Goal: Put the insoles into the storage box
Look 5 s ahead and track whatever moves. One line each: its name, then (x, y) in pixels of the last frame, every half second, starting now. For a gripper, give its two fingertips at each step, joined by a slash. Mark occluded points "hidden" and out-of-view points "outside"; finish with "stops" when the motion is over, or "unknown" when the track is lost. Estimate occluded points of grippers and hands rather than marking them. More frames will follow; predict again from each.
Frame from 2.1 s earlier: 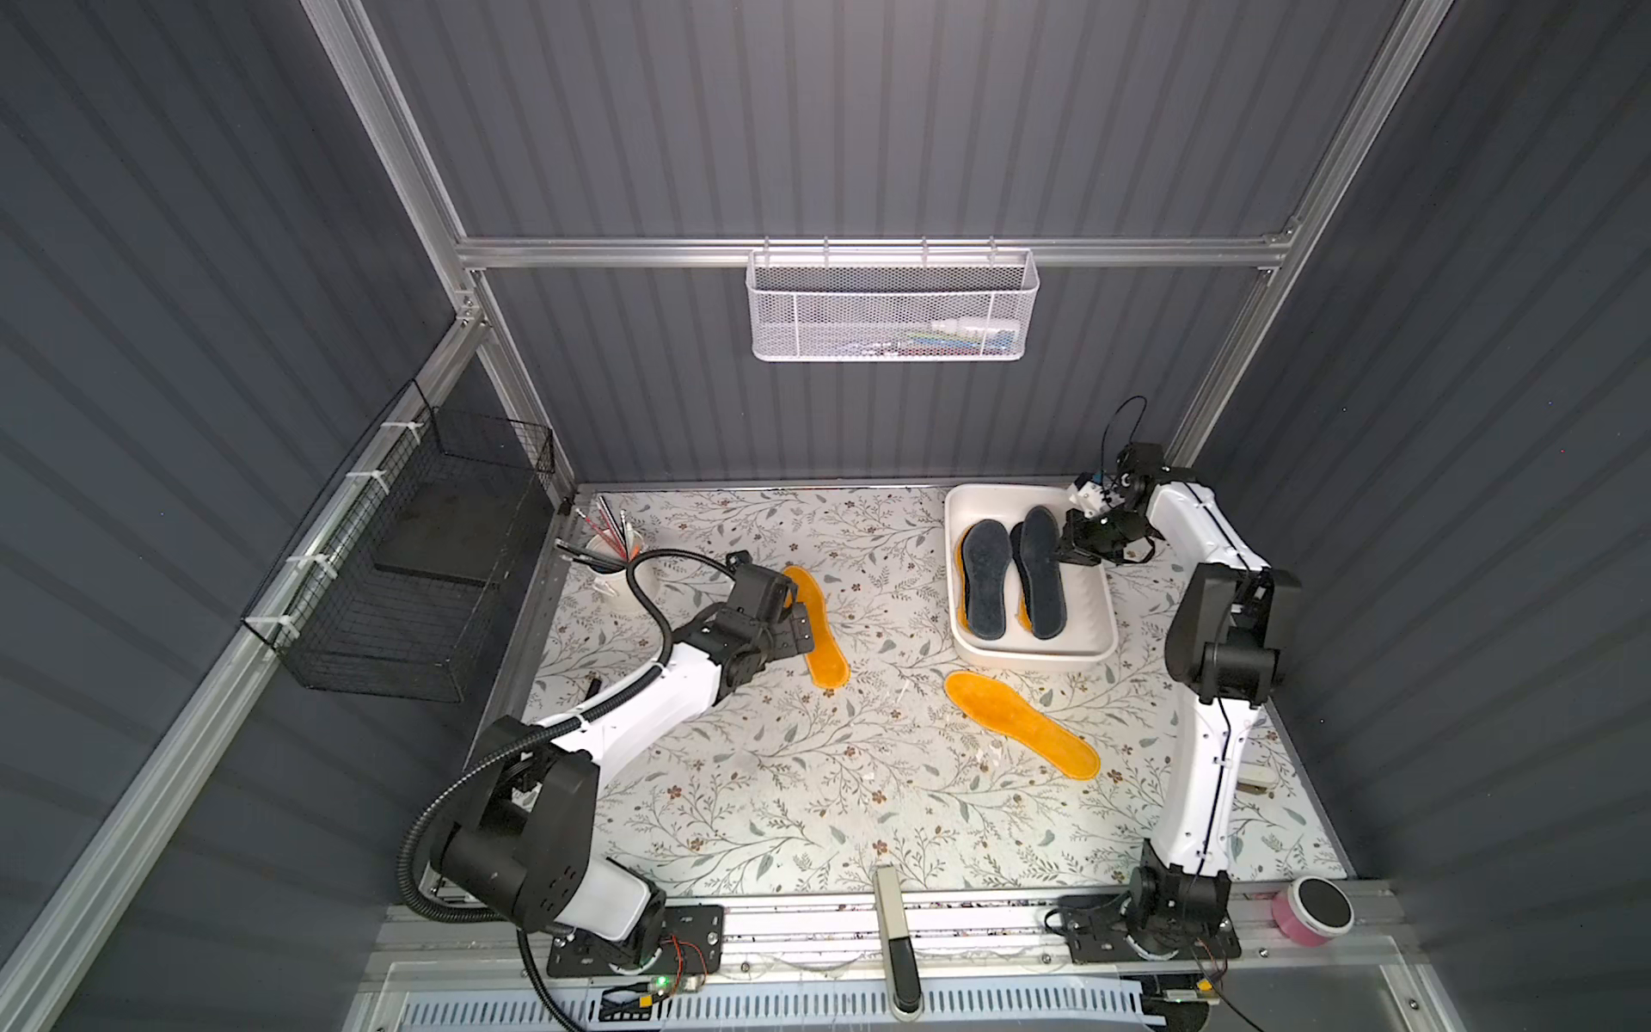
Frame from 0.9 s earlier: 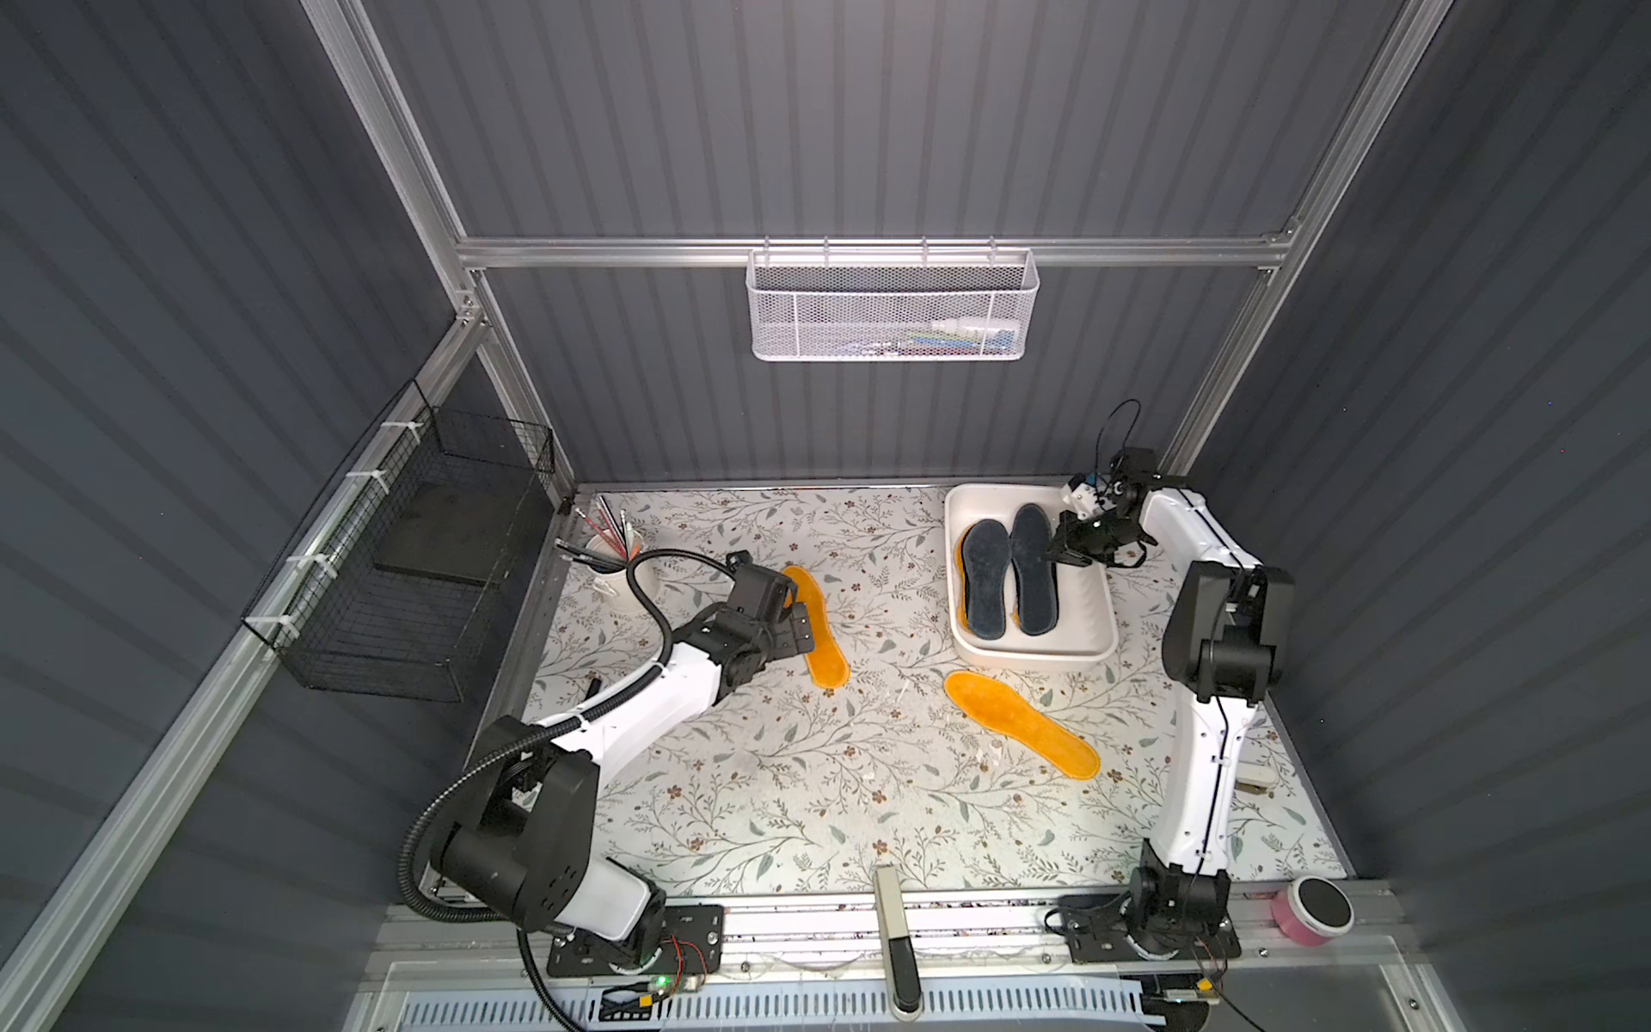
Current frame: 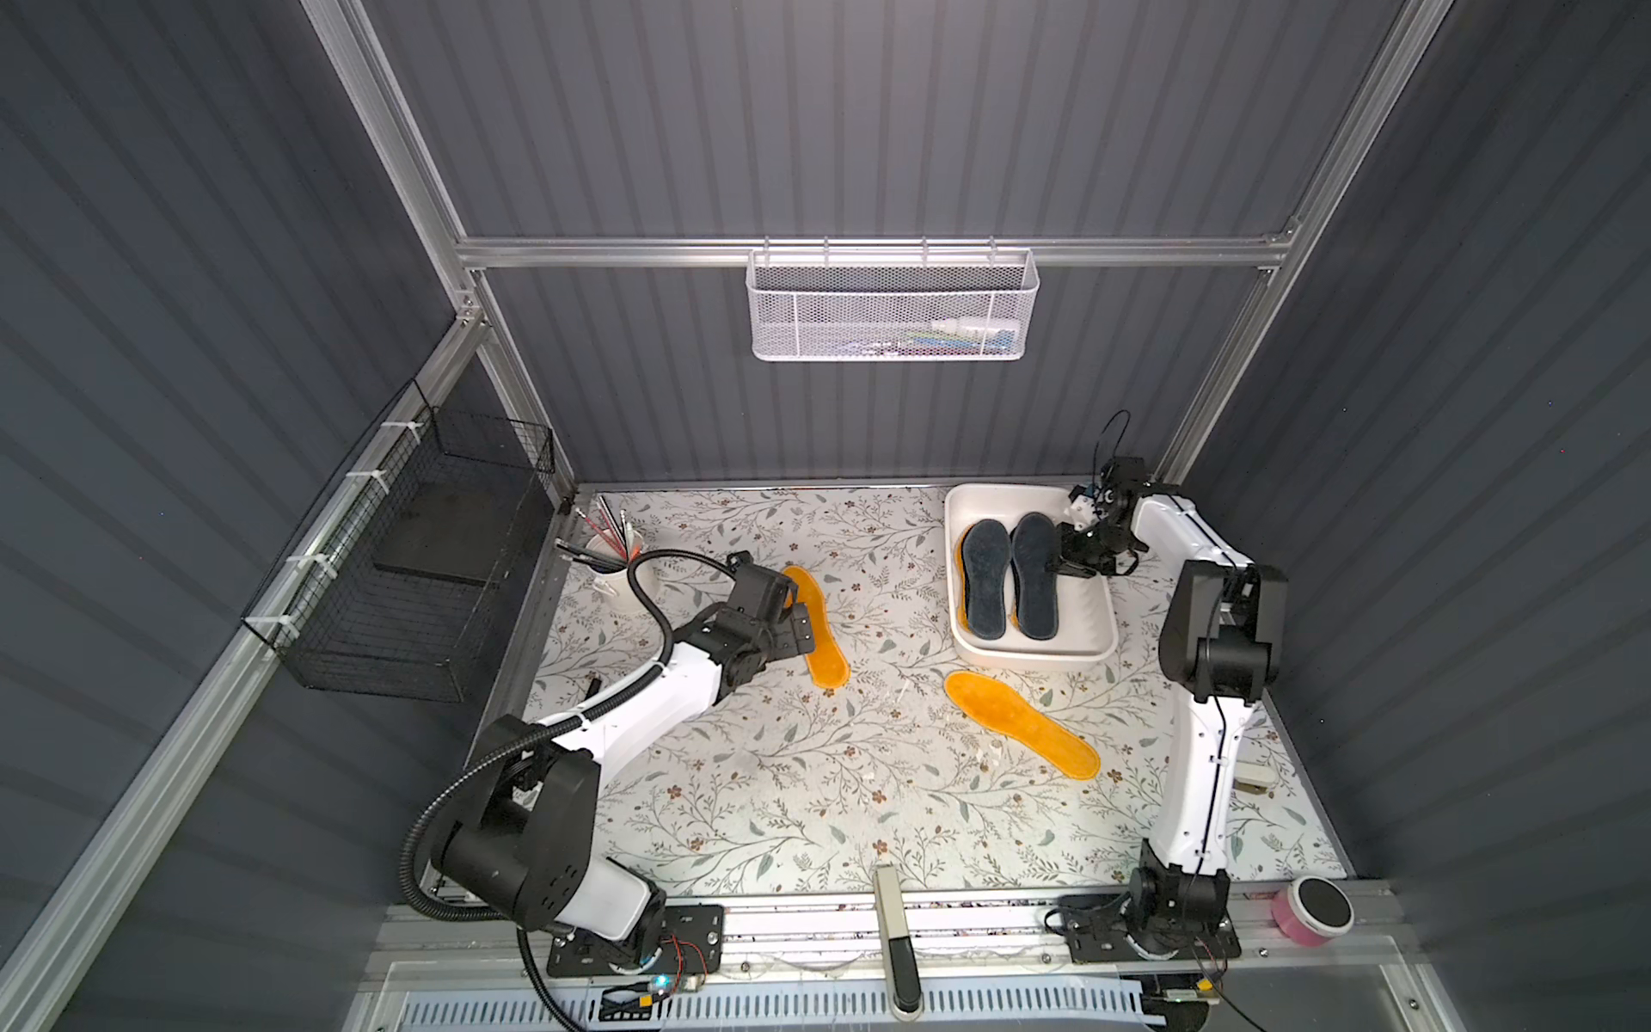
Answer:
orange insole: (815, 627) (815, 627) (815, 627) (815, 627) (815, 627) (813, 627) (809, 626) (805, 622) (829, 603) (853, 584) (870, 578)
robot's left gripper: (738, 636)/(799, 623) (738, 637)/(799, 624) (738, 637)/(799, 624) (738, 639)/(799, 626) (749, 645)/(807, 633) (766, 645)/(818, 634) (775, 644)/(805, 638) (792, 640)/(797, 639) (791, 641)/(794, 641) (826, 593)/(827, 593) (864, 599)/(866, 599)
robot's right gripper: (1043, 568)/(1050, 570) (1037, 569)/(1056, 574) (1034, 568)/(1058, 574) (1044, 539)/(1071, 546) (1008, 551)/(1031, 556) (968, 593)/(988, 594) (965, 606)/(983, 608) (966, 604)/(984, 606) (967, 603)/(985, 607) (918, 609)/(938, 616) (880, 588)/(899, 595)

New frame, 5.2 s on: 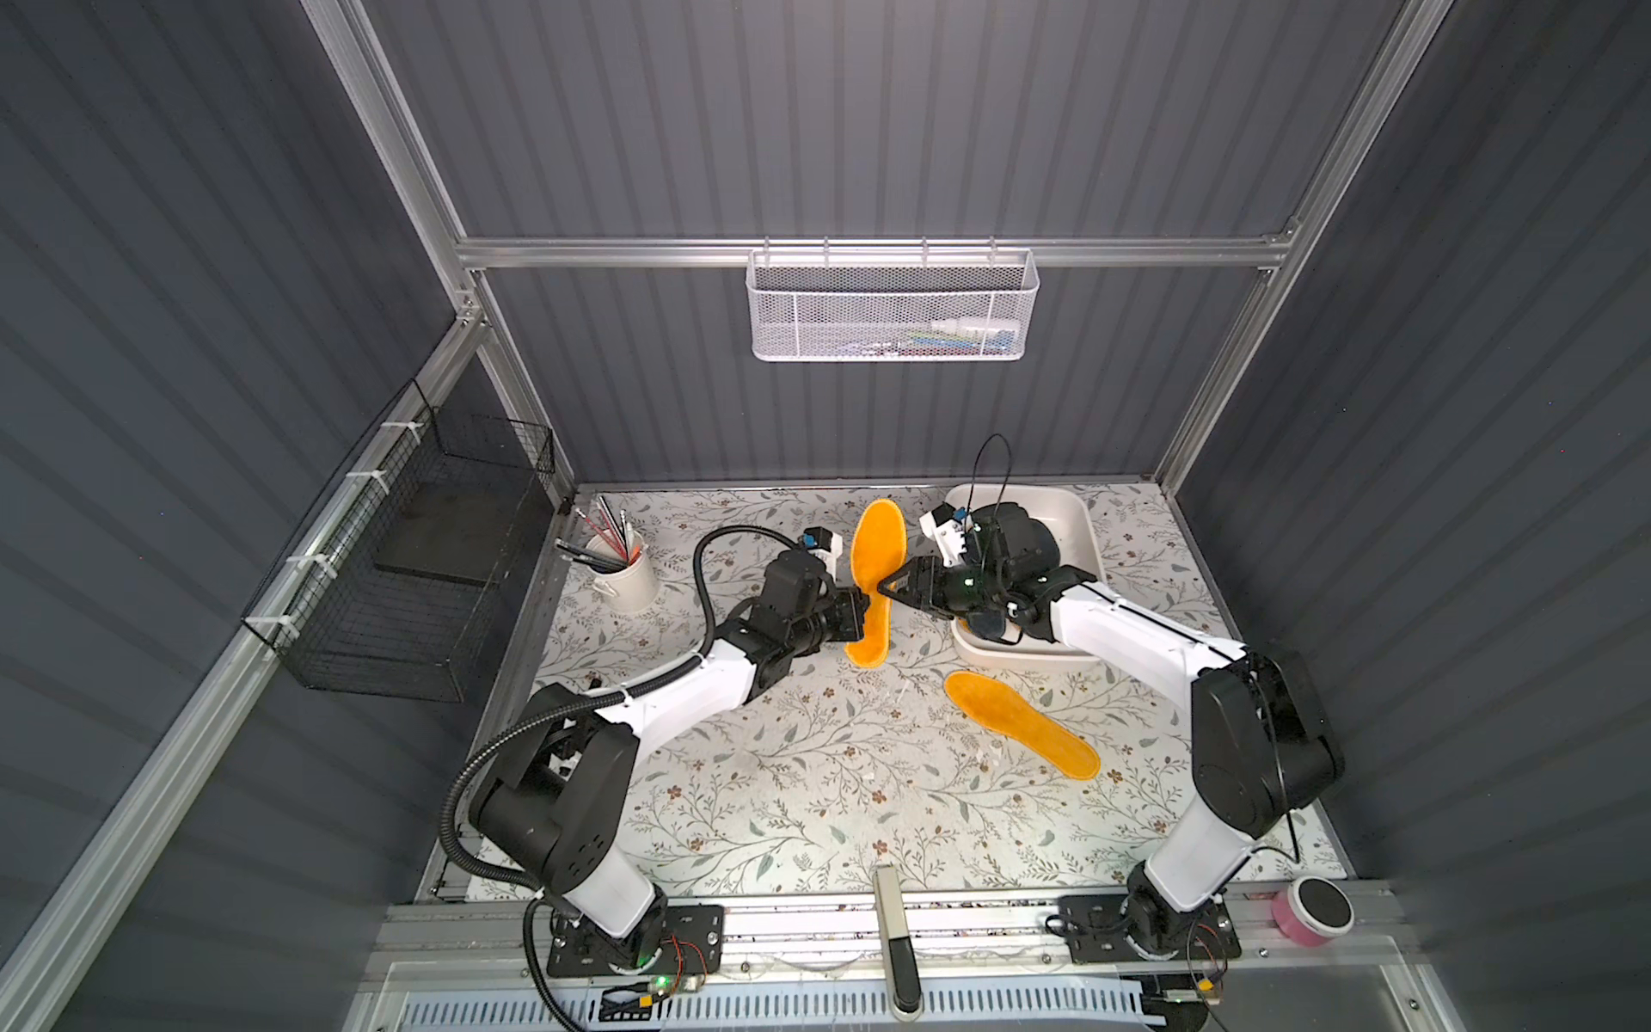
orange insole: (875, 580) (875, 580) (884, 583) (973, 531) (1008, 542) (998, 550) (991, 555) stops
robot's left gripper: (866, 600)/(868, 600) (868, 602)/(870, 602) (844, 605)/(883, 603) (812, 598)/(870, 595) (808, 603)/(866, 600) stops
robot's right gripper: (878, 588)/(896, 595) (873, 588)/(881, 592) (879, 590)/(880, 591) (968, 542)/(968, 543) (1007, 548)/(1008, 549) (994, 553)/(995, 553) (986, 559)/(987, 560) (985, 559)/(986, 560) (983, 566)/(984, 567) stops

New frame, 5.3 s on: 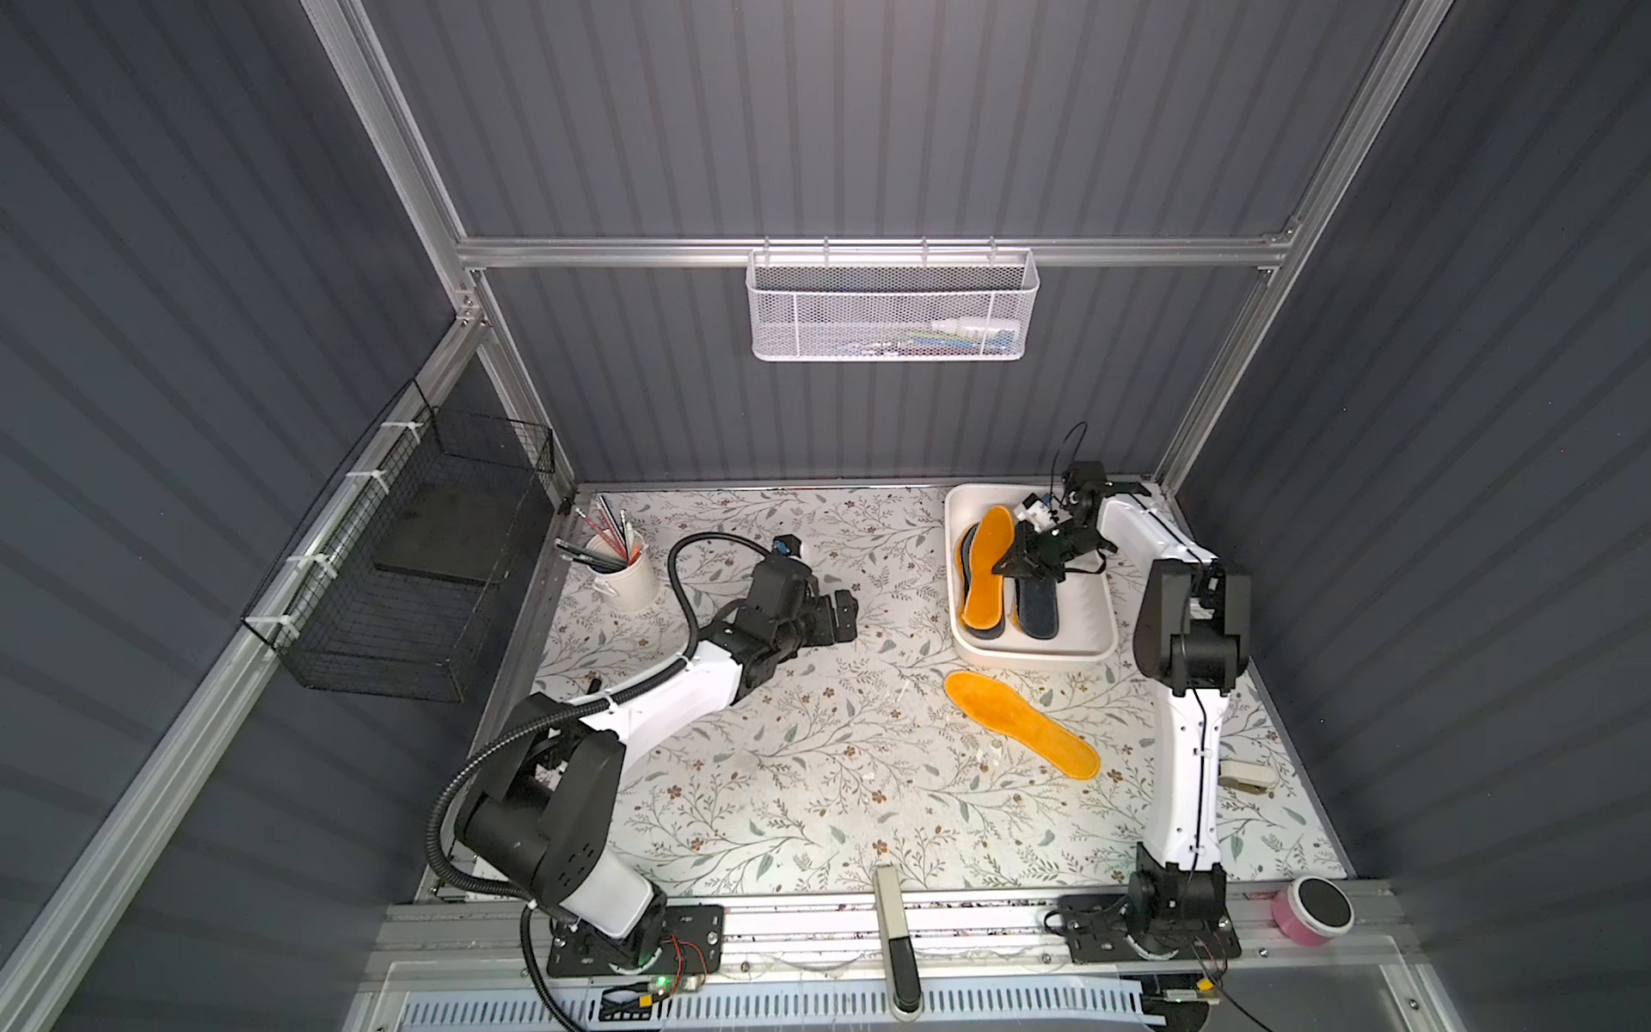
robot's right gripper: (991, 572)/(992, 573) (982, 569)/(984, 570) (983, 569)/(991, 574) (983, 568)/(997, 576) (989, 558)/(1008, 567) (1006, 568)/(1027, 576) (985, 662)/(1013, 665) (989, 717)/(1023, 725) (997, 720)/(1041, 732) (996, 717)/(1045, 731) (1000, 730)/(1052, 746)

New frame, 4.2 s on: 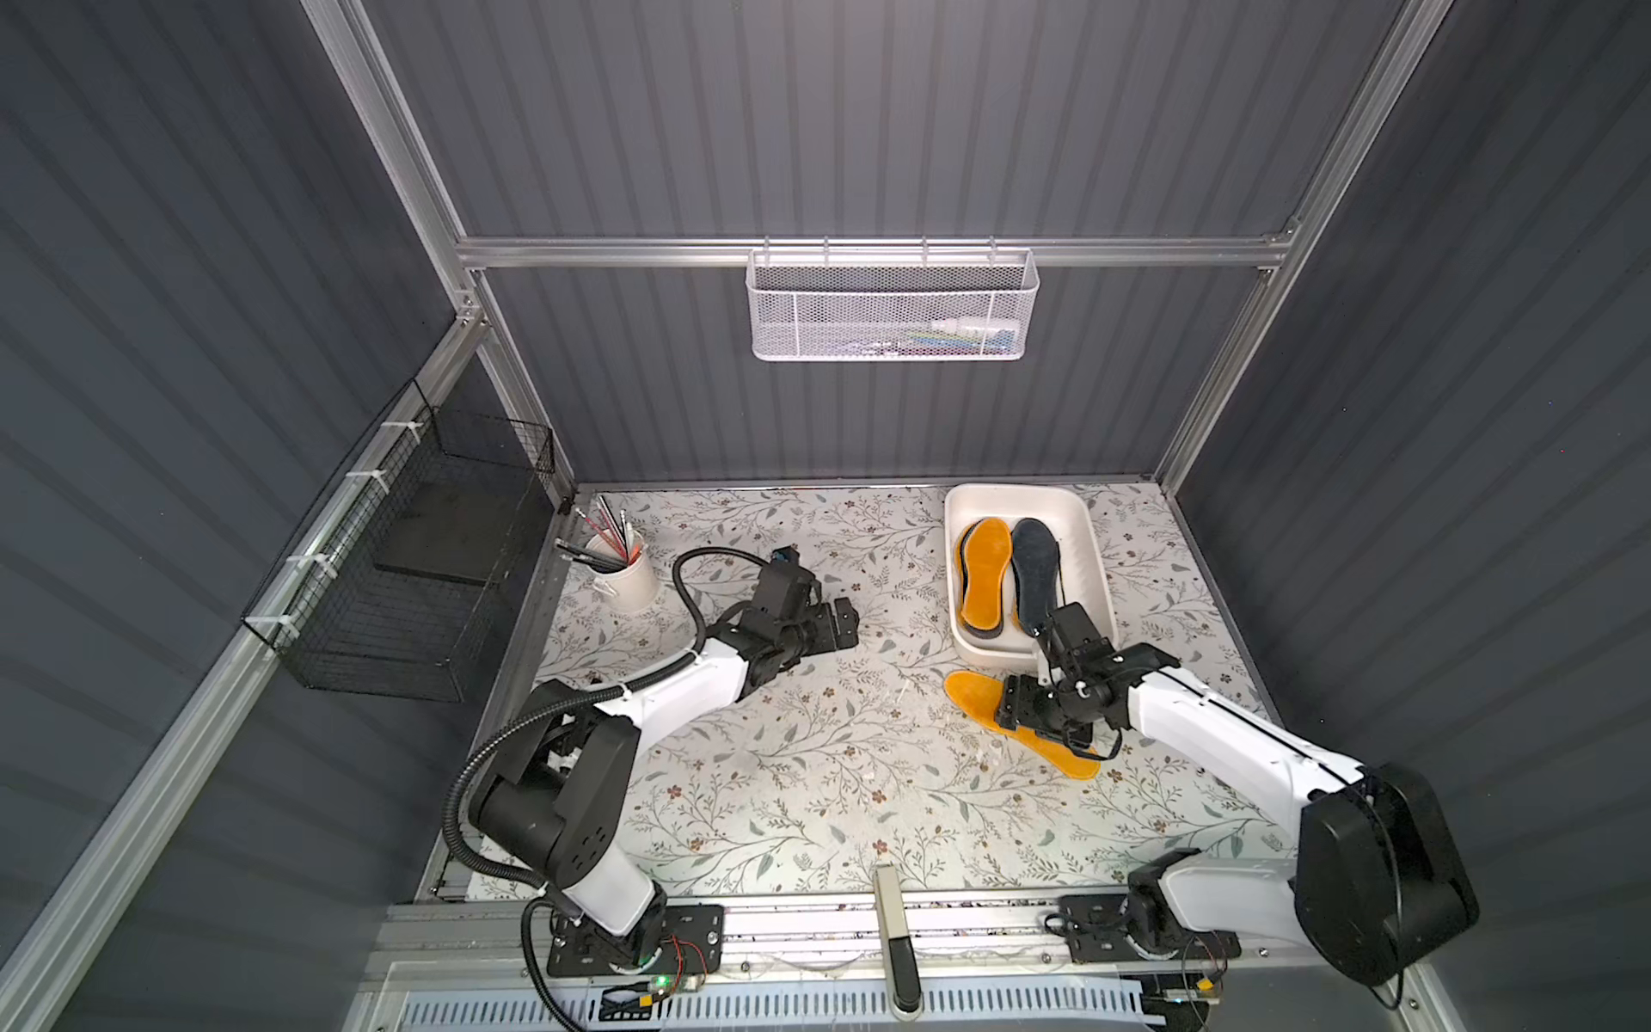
orange insole: (1022, 722) (1020, 722) (1019, 722) (949, 729) (931, 730) (931, 730) (931, 730) (925, 733) (913, 743) stops
robot's left gripper: (802, 629)/(858, 618) (800, 634)/(856, 623) (795, 641)/(851, 630) (790, 648)/(846, 637) (766, 659)/(825, 646) (764, 666)/(823, 652) stops
robot's right gripper: (997, 717)/(1043, 730) (995, 718)/(1046, 734) (1001, 739)/(1053, 757) (930, 745)/(980, 757) (911, 731)/(960, 722) (925, 720)/(970, 702) (928, 722)/(970, 709) (922, 748)/(959, 739) (907, 746)/(944, 736) stops

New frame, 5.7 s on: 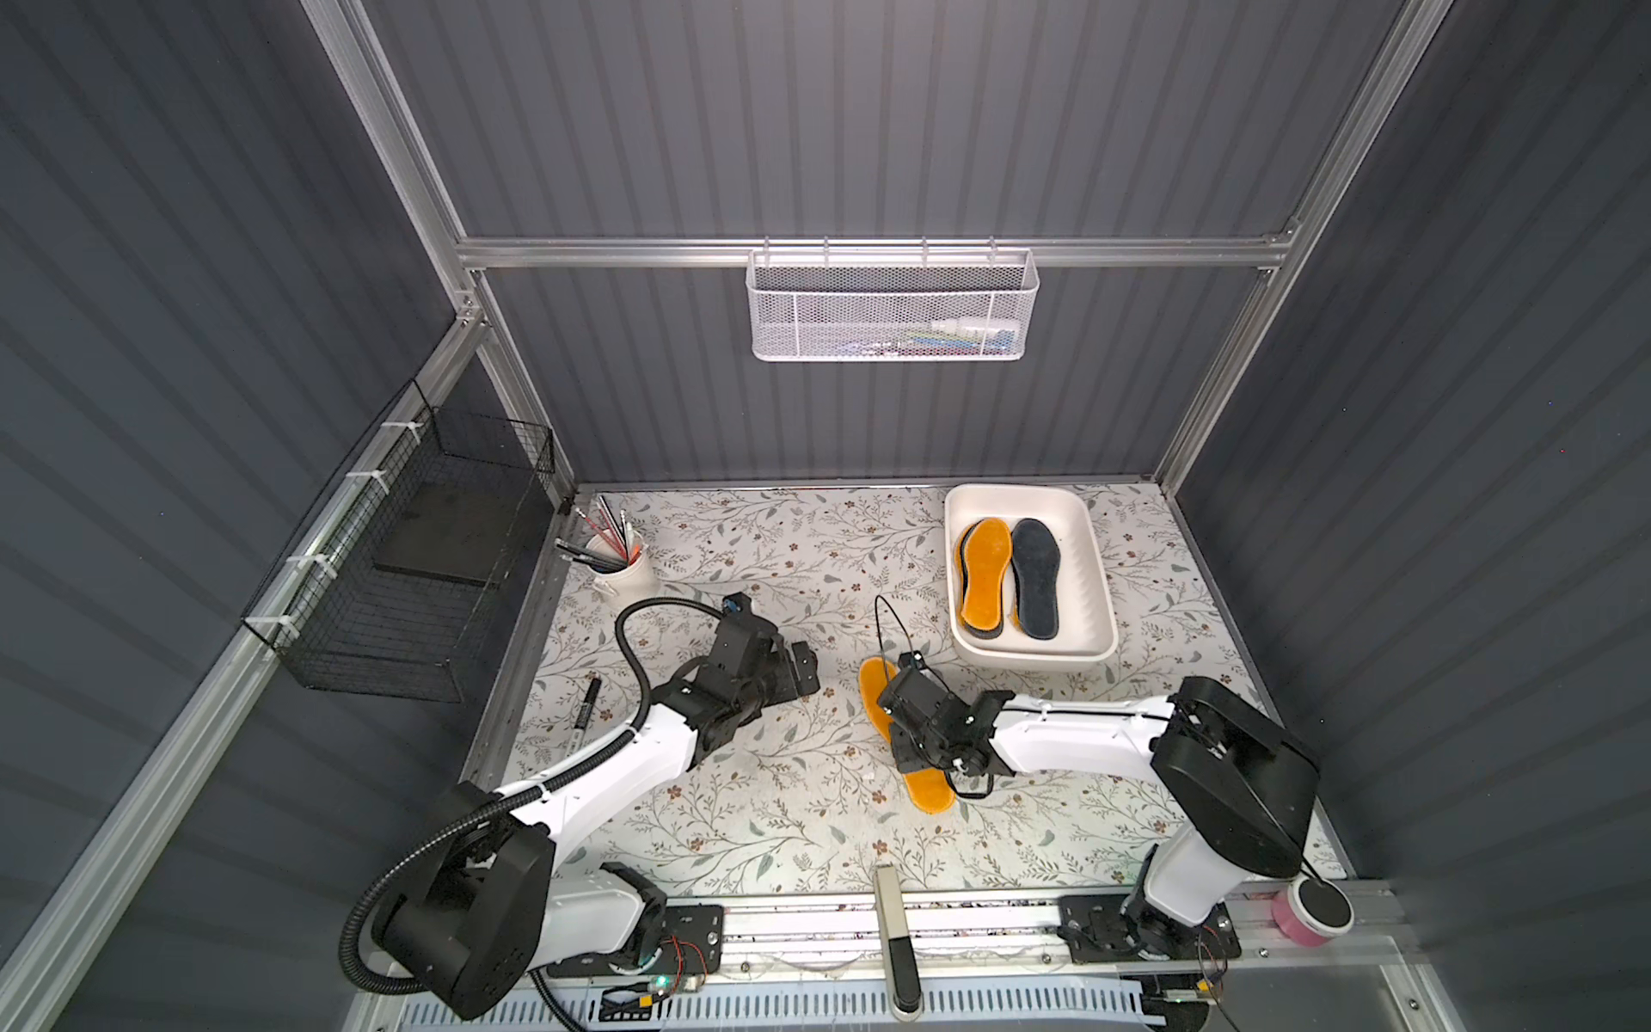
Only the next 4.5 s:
orange insole: (903, 735) (903, 735) (916, 697) (1008, 623) (1053, 589) (1051, 570) (1045, 552) (1039, 560) (1037, 570) (1037, 574)
robot's left gripper: (757, 674)/(815, 659) (755, 674)/(814, 659) (750, 667)/(809, 651) (759, 647)/(818, 632) (765, 641)/(824, 626) stops
robot's right gripper: (901, 742)/(921, 737) (909, 742)/(912, 741) (925, 704)/(927, 703) (1036, 632)/(1038, 632) (1067, 598)/(1069, 598) (1057, 579)/(1058, 579) (1048, 568)/(1052, 568) (1043, 566)/(1048, 568) stops

